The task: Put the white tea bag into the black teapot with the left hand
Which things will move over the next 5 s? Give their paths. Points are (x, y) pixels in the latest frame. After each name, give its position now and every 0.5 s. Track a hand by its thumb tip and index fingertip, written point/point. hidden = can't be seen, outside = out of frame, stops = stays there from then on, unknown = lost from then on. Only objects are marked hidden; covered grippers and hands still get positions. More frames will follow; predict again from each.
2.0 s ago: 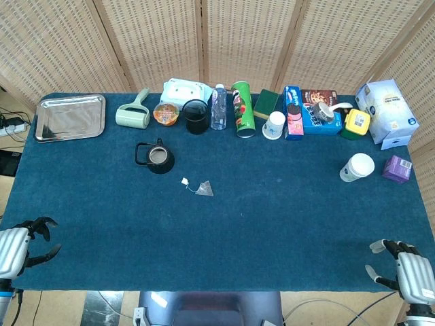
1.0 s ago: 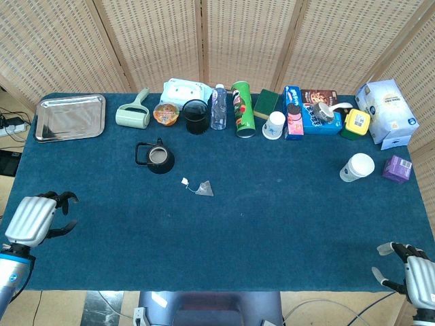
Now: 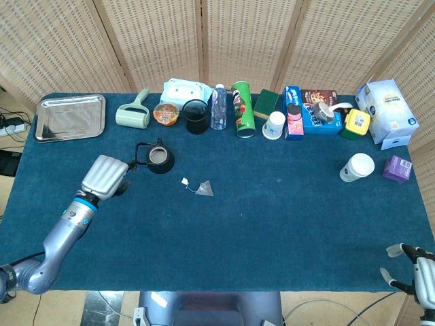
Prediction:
left robot hand: (128, 183)/(135, 169) (153, 181)/(159, 170) (167, 181)/(172, 171) (175, 182)/(179, 173) (182, 183)/(187, 174) (186, 184)/(191, 177) (186, 185)/(190, 178) (186, 184)/(188, 180) (186, 182)/(188, 179) (185, 177)/(186, 175) (182, 171)/(183, 168)
right robot hand: (381, 269)/(387, 250) (384, 268)/(390, 249) (390, 268)/(397, 249) (394, 268)/(402, 250) (398, 269)/(406, 251) (401, 270)/(409, 253) (402, 271)/(410, 254) (403, 272)/(411, 255) (402, 272)/(410, 254) (400, 272)/(408, 254) (399, 274)/(407, 255)

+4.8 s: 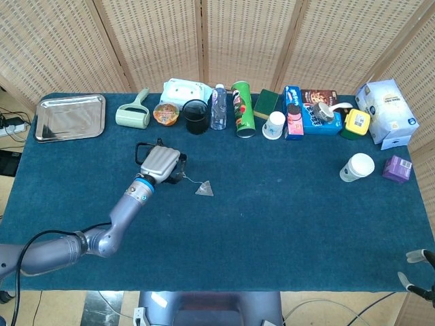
white tea bag with string and tag: (203, 188) (194, 185) (176, 178) (160, 158) (167, 158) (160, 155) (158, 154) (158, 155) (159, 156) stops
left robot hand: (183, 175)/(184, 172) (181, 166)/(181, 163) (171, 154)/(169, 151) (159, 139)/(158, 134) (148, 132)/(147, 128) (148, 131)/(146, 128) (151, 134)/(149, 131) (159, 146)/(158, 143) (171, 160)/(171, 157) (173, 175)/(174, 161) (160, 169)/(162, 152)
right robot hand: (398, 273)/(406, 255) (399, 274)/(407, 256) (400, 275)/(409, 257) (398, 274)/(405, 256) (396, 274)/(404, 256) (397, 275)/(405, 257) (399, 276)/(407, 258) (400, 276)/(409, 259) stops

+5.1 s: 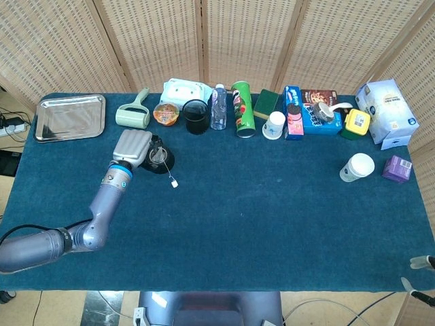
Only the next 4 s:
left robot hand: (157, 166)/(159, 149) (146, 164)/(152, 146) (148, 168)/(157, 145) (154, 173)/(162, 148) (152, 176)/(160, 150) (155, 172)/(161, 144) (149, 169)/(158, 140) (124, 173)/(136, 144) (93, 185)/(101, 159)
right robot hand: (402, 278)/(411, 261) (400, 277)/(409, 260) (402, 278)/(410, 261) (406, 281)/(415, 263) (406, 281)/(415, 264) (406, 281)/(415, 264) (404, 279)/(413, 261) (399, 274)/(407, 256) (387, 265)/(393, 246)

